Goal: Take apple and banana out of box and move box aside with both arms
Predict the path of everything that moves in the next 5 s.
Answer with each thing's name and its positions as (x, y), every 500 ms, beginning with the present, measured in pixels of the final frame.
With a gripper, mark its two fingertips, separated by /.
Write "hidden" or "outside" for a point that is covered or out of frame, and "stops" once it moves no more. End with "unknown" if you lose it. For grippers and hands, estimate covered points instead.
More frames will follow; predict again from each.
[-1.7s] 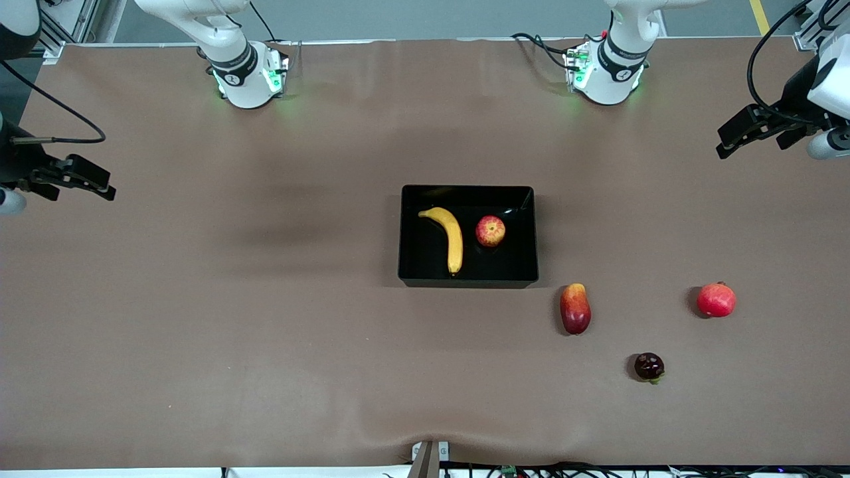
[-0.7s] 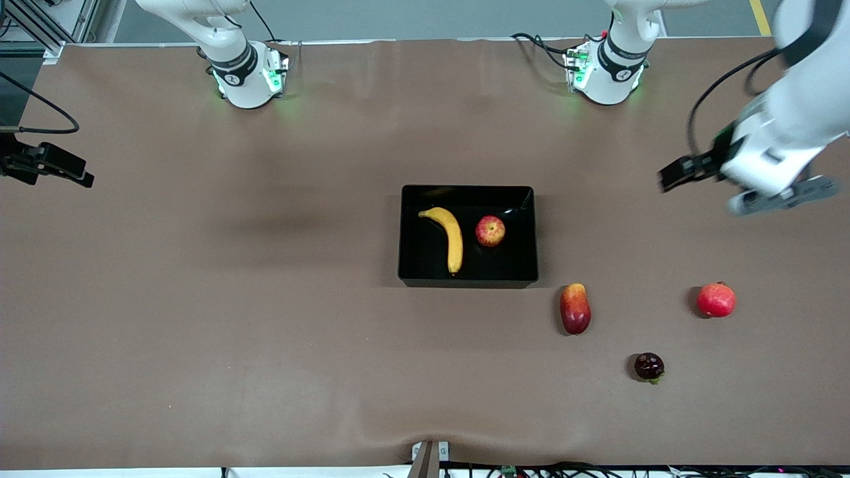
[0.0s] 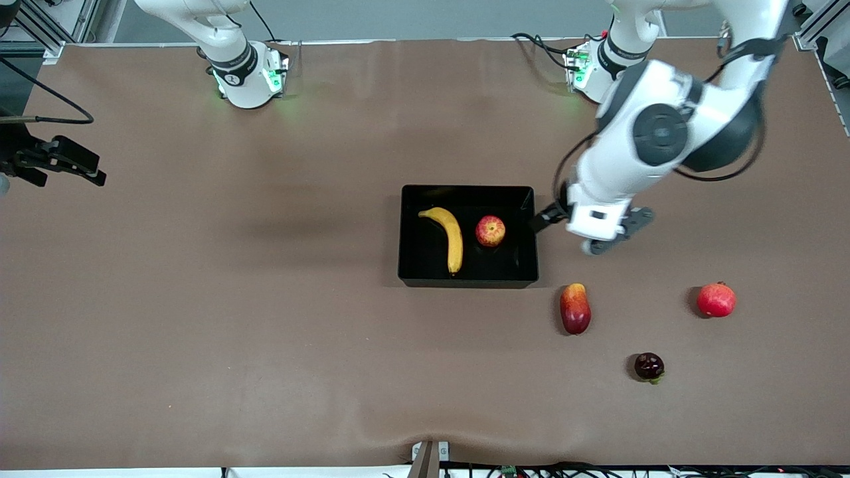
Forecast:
red-yellow apple: (490, 231) (490, 231) (490, 231) hidden hidden (526, 250) (596, 269) (639, 294) (648, 303) stops
robot's left gripper: (538, 226)/(574, 204) (484, 231)/(514, 209) (484, 239)/(512, 218) (480, 245)/(506, 224) (477, 241)/(497, 225) (494, 248)/(517, 230) (589, 279)/(616, 263) (641, 302)/(668, 289) (631, 311)/(657, 300) (599, 293)/(636, 280) (483, 244)/(521, 238)
robot's right gripper: (47, 181)/(101, 181) (45, 181)/(99, 181) (44, 182)/(99, 182) (35, 189)/(91, 189) (37, 190)/(92, 190) (44, 192)/(99, 191) (51, 196)/(106, 195) stops

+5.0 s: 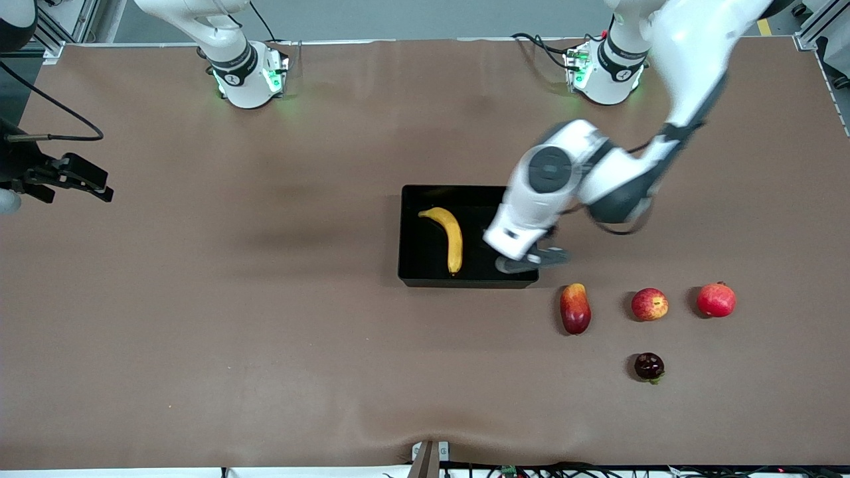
yellow banana: (448, 236) (448, 236) (446, 237) (443, 238) (439, 239) (446, 245) (485, 253) (529, 256) (563, 255) (596, 255) (612, 254)
black box: (469, 236) (469, 236) (469, 236) (469, 236) (469, 236) (470, 238) (470, 239) (470, 239) (470, 239) (470, 239) (447, 239)
robot's left gripper: (490, 246)/(528, 240) (438, 236)/(473, 232) (427, 237)/(460, 232) (430, 238)/(451, 235) (435, 238)/(448, 236) (443, 242)/(458, 239) (472, 250)/(488, 246) (576, 269)/(593, 265) (610, 264)/(625, 260) (597, 254)/(611, 252) (605, 257)/(619, 255)
robot's right gripper: (54, 198)/(108, 197) (55, 198)/(110, 196) (56, 198)/(110, 197) (58, 199)/(111, 198) (60, 201)/(114, 200) (78, 208)/(130, 205) (149, 230)/(197, 221) (281, 251)/(321, 238) (364, 253)/(401, 242) (385, 250)/(419, 239) (397, 246)/(415, 241)

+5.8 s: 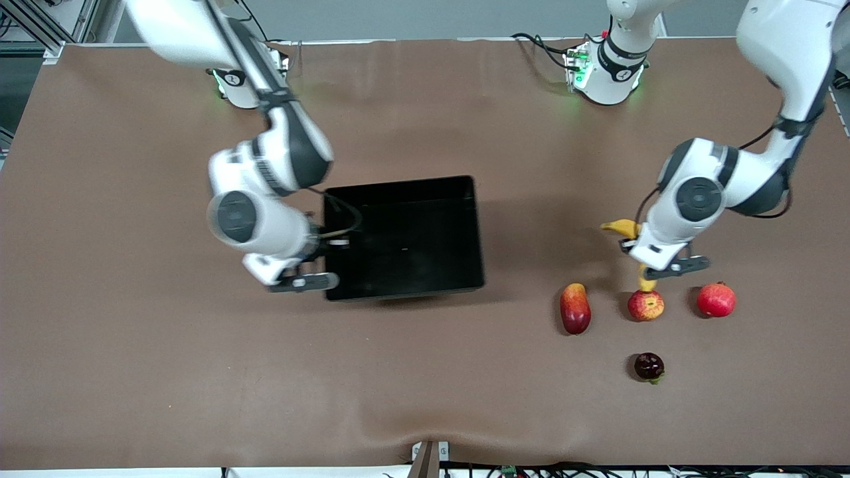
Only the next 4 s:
yellow banana: (636, 251) (665, 258) (659, 264) stops
black box: (404, 238) (273, 259) (199, 273) (192, 283) stops
robot's left gripper: (634, 251)/(649, 247) (670, 258)/(683, 252) (652, 269)/(667, 260) (681, 284)/(713, 267) (721, 259)/(768, 240) (748, 229)/(805, 217) (740, 190)/(798, 180) (723, 153)/(779, 147) (731, 141)/(788, 137)
robot's right gripper: (334, 251)/(336, 251) (193, 267)/(194, 267) (130, 290)/(132, 290) (134, 290)/(135, 290) (117, 293)/(139, 292) (96, 287)/(135, 279) (91, 232)/(139, 230) (56, 177)/(104, 181) (47, 167)/(97, 172)

